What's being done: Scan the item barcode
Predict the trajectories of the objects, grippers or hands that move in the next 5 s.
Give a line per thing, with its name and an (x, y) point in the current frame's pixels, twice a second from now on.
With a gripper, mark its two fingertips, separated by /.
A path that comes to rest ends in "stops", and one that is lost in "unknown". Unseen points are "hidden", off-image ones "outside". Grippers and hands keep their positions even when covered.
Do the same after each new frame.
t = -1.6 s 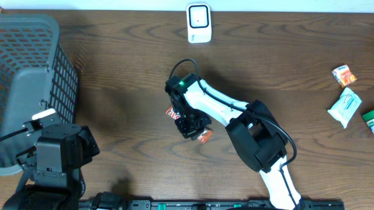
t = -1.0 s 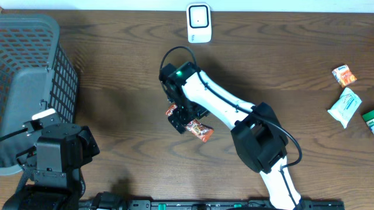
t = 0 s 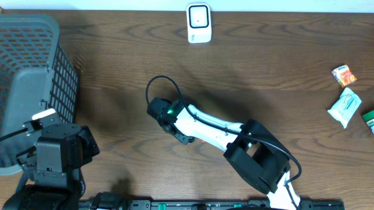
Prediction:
red candy bar: (190, 123) (183, 121) (176, 120) (170, 116) (169, 96) (178, 52) (187, 31) (194, 22) (199, 27) (209, 35) (252, 44)
robot's right gripper: (192, 131)/(196, 125) (196, 138)/(196, 138) (179, 133)/(179, 133) (174, 128)/(174, 128) (171, 102)/(171, 102) (181, 56)/(181, 56) (197, 25)/(197, 25) (200, 24)/(200, 24) (205, 34)/(205, 34) (213, 40)/(213, 40) (259, 49)/(259, 49)

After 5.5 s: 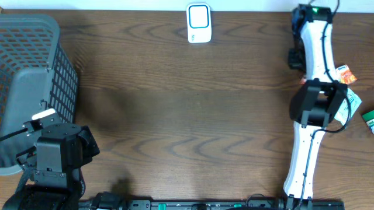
red candy bar: (303, 61) hidden (335, 92) stops
small orange packet: (344, 76) hidden hidden hidden (359, 82) stops
robot's right gripper: (309, 72)/(309, 72) (335, 96)/(344, 98) (318, 54)/(349, 63) (344, 32)/outside outside outside (328, 121)/outside (300, 110)/(338, 113) (287, 113)/(319, 117) (282, 116)/(313, 121) (282, 116)/(313, 121)

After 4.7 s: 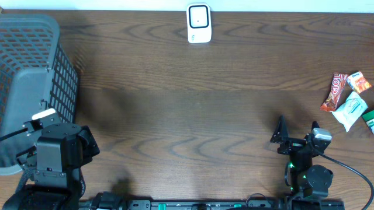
robot's left gripper: (37, 148)/(78, 131) (37, 148)/(78, 131) (39, 144)/(79, 126) (51, 133)/(85, 115) (73, 126)/(101, 112) (76, 128)/(106, 116) (79, 129)/(109, 118) (82, 127)/(113, 118) (92, 122)/(123, 119) (97, 120)/(129, 120) (98, 120)/(129, 120)

